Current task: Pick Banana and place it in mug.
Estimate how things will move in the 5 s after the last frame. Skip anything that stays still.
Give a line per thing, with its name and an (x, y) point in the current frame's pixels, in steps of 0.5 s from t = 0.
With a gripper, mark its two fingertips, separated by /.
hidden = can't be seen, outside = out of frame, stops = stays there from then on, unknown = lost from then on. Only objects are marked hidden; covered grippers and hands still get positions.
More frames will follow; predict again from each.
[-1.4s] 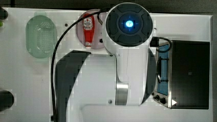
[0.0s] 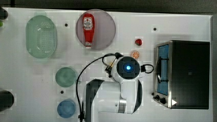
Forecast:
peeled toy banana: (111, 68) (111, 68) (111, 68) hidden (116, 68) (118, 70) hidden hidden hidden hidden hidden
gripper: (126, 82)/(112, 73) (125, 78)/(111, 75) (126, 77)/(112, 75) (118, 75)/(110, 75) (119, 75)/(113, 75) (124, 74)/(117, 73) (122, 81)/(113, 80) (80, 89)/(73, 87) (65, 86)/(58, 84) (72, 83)/(65, 80) (76, 78)/(62, 71)

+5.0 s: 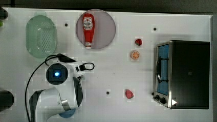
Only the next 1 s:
gripper: (76, 77)/(62, 70) (75, 81)/(58, 72) (104, 88)/(84, 71)

